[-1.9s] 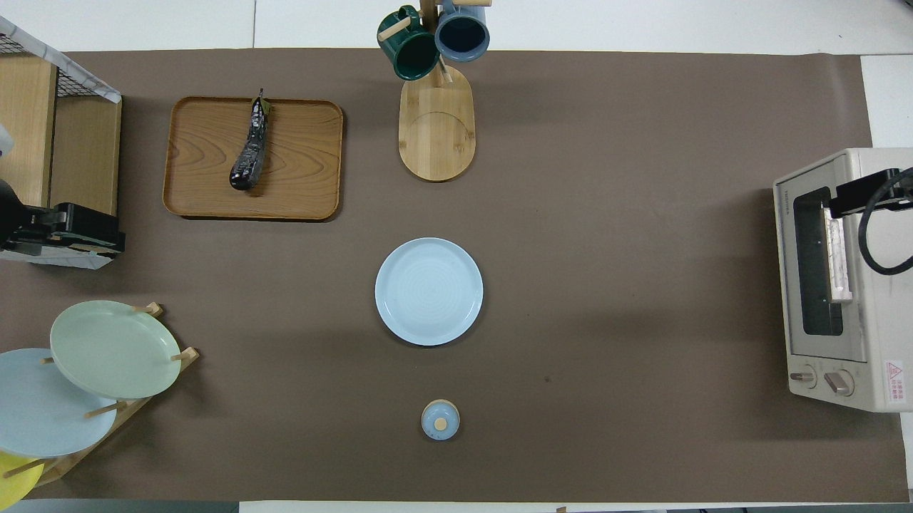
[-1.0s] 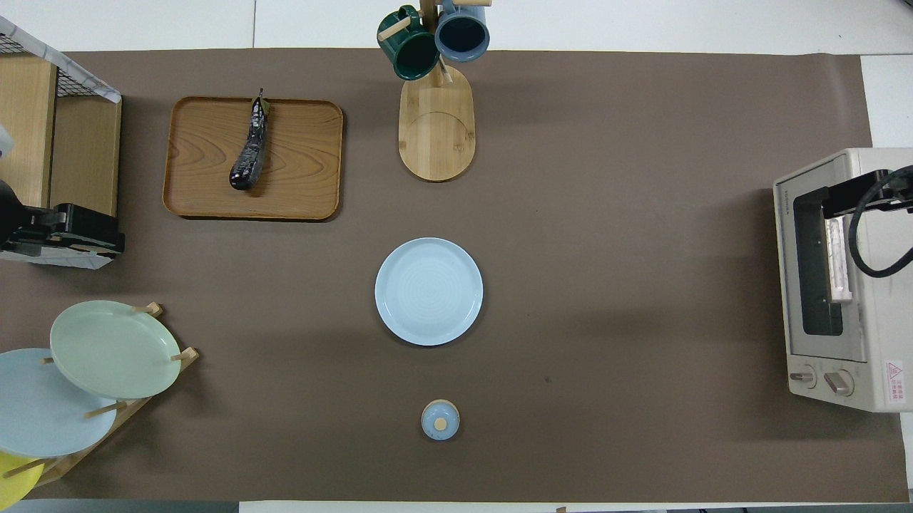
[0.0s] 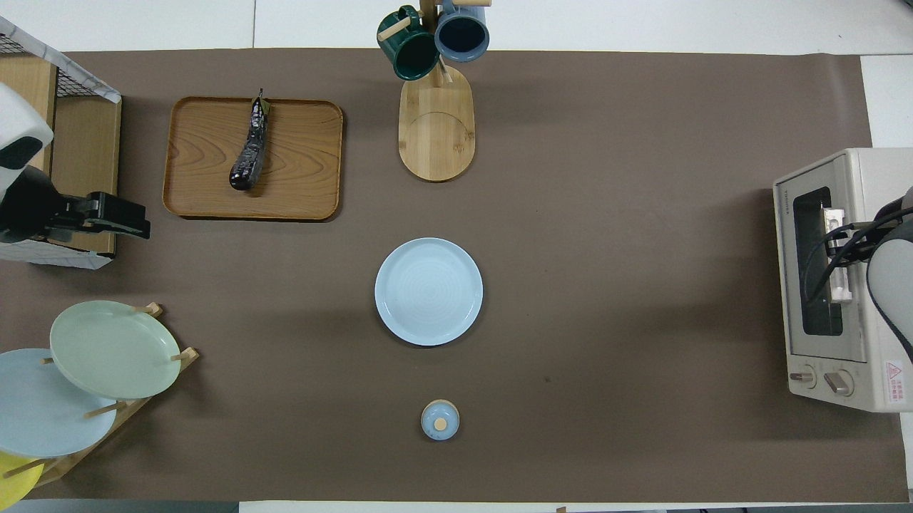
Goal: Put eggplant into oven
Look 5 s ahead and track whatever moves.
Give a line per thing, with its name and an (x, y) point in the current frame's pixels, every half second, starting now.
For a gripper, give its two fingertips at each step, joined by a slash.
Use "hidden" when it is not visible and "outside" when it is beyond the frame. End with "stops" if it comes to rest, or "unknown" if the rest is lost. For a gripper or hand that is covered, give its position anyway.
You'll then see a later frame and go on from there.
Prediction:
dark purple eggplant: (251, 144) (251, 144) (251, 144) (251, 144) (251, 144) (251, 144) (251, 144) (248, 144) (246, 148) (316, 191) (391, 260)
toaster oven door with glass window: (822, 261) (822, 261) (816, 261) (792, 262) (771, 263) (756, 265) (746, 267) stops
robot's left gripper: (138, 229)/(64, 233) (212, 189)/(152, 191) (245, 185)/(192, 185) (260, 156)/(210, 153) (267, 161)/(218, 156) (272, 169)/(225, 163) (264, 173)/(234, 169) (257, 168)/(236, 166) (242, 171)/(217, 169) (328, 220)/(301, 219) (416, 296)/(392, 293)
robot's right gripper: (839, 259)/(839, 259) (839, 263)/(838, 263) (832, 262)/(832, 262) (791, 255)/(791, 255) (732, 255)/(731, 255) (715, 247)/(714, 247) (693, 246)/(692, 246) (683, 239)/(683, 239) (682, 229)/(682, 229) (654, 199)/(653, 199) (630, 190)/(613, 190)

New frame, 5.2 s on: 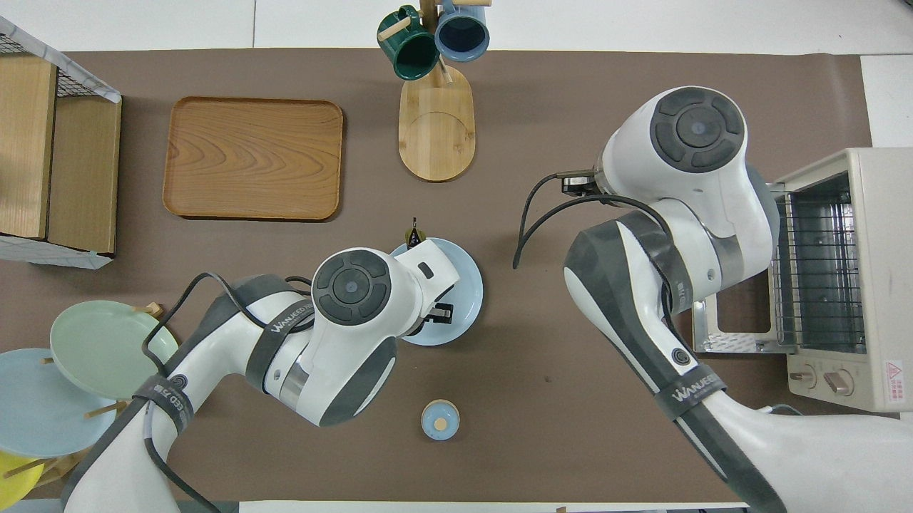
dark purple eggplant: (412, 281) (418, 284) (421, 288) (421, 288) (421, 288) (421, 288) (421, 288) (422, 288) (433, 287) (511, 264) (611, 256)
light blue plate: (428, 291) (428, 291) (428, 291) (428, 291) (428, 291) (428, 291) (428, 291) (429, 291) (440, 290) (518, 268) (618, 262)
robot's left gripper: (426, 309)/(402, 307) (435, 309)/(406, 306) (398, 276)/(342, 272) (281, 221)/(222, 216) (194, 213)/(129, 212) (123, 219)/(46, 216) (118, 237)/(40, 235) (130, 232)/(55, 229) (113, 237)/(34, 235) (112, 238)/(33, 236) (105, 237)/(26, 237)
robot's right gripper: (610, 190)/(588, 191) (615, 189)/(580, 189) (604, 192)/(569, 192) (501, 208)/(466, 206) (398, 233)/(356, 229) (393, 258)/(358, 257) (390, 265)/(358, 263) (388, 283)/(362, 282) (388, 285)/(385, 284) (465, 252)/(464, 252) (560, 242)/(559, 242)

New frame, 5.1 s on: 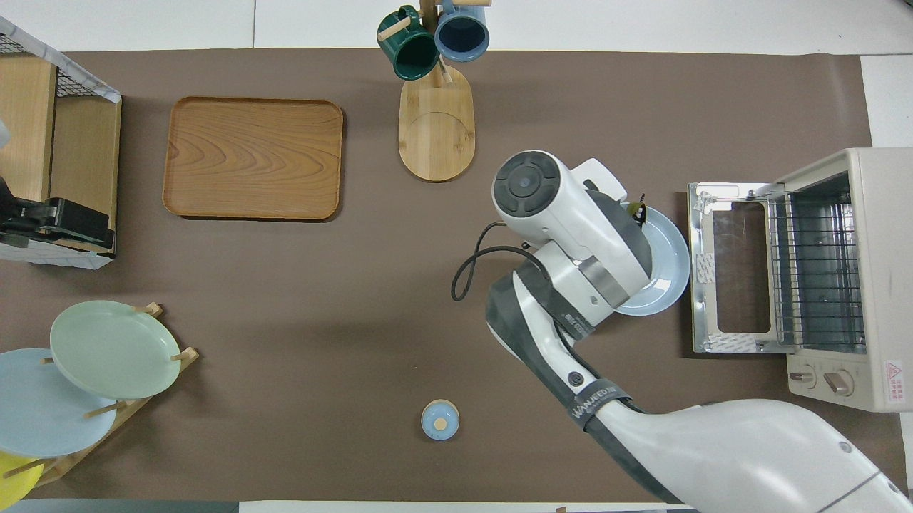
dark purple eggplant: (628, 255) hidden hidden hidden hidden hidden hidden hidden (809, 251) (814, 250) (822, 248)
light blue plate: (635, 261) (713, 281) (780, 277) hidden hidden hidden hidden hidden (813, 261) (818, 260) (825, 258)
toaster oven door with glass window: (739, 268) (739, 268) (739, 268) (739, 268) (739, 268) (739, 268) (739, 268) (739, 268) (739, 268) (740, 267) (764, 264)
robot's right gripper: (576, 247)/(574, 246) (649, 276)/(648, 276) (714, 264)/(712, 264) (735, 263)/(733, 263) (757, 261)/(755, 261) (775, 258)/(752, 260) (750, 229)/(703, 230) (654, 227)/(654, 227) (661, 254)/(660, 253) (685, 260)/(685, 260) (720, 248)/(720, 248)

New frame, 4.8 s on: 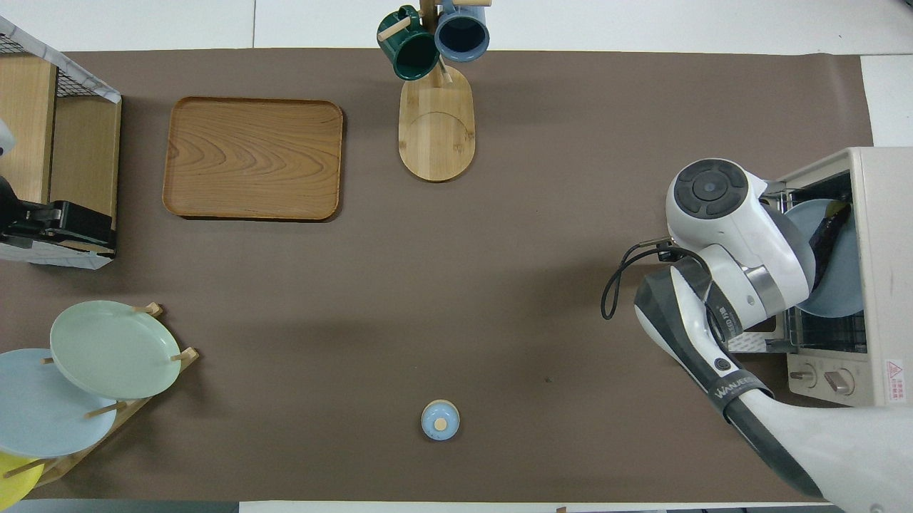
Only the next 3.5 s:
light blue plate: (825, 258) hidden hidden hidden (852, 256) stops
toaster oven door with glass window: (742, 266) (803, 261) (820, 261) stops
robot's right gripper: (699, 255)/(699, 255) (780, 242)/(779, 242) (818, 240)/(808, 242) (823, 228)/(781, 231) (831, 213)/(762, 213) outside/(838, 227) outside/(860, 232) outside/(850, 234)

